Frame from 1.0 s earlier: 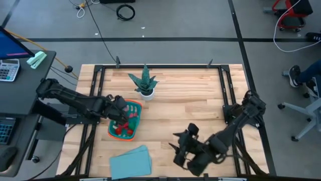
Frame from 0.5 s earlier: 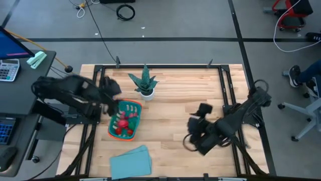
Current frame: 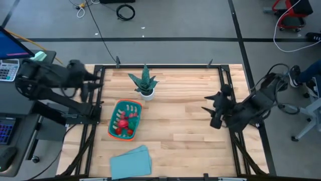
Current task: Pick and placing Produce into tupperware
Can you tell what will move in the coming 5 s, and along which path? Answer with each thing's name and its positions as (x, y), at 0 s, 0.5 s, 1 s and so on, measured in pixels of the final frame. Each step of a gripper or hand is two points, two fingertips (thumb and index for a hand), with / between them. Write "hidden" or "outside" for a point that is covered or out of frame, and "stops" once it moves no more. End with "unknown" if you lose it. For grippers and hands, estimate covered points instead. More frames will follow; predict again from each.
robot's left gripper: (102, 78)/(104, 85) (112, 102)/(109, 107) (108, 97)/(105, 103) (118, 103)/(115, 109) (116, 105)/(112, 111) (117, 106)/(114, 112) (121, 110)/(119, 116) (122, 109)/(120, 115) (122, 108)/(121, 114) (123, 109)/(121, 115) (123, 116)/(120, 122)
robot's right gripper: (201, 107)/(204, 98) (202, 127)/(199, 119) (200, 115)/(197, 107) (200, 118)/(197, 111) (202, 112)/(199, 104) (202, 107)/(201, 99) (199, 109)/(199, 102) stops

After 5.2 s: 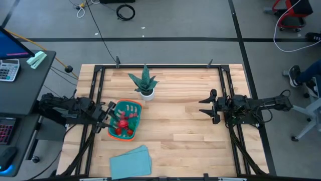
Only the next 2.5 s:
human hand: outside (9, 163)/(3, 149) (10, 165)/(8, 150) (10, 167)/(11, 151) stops

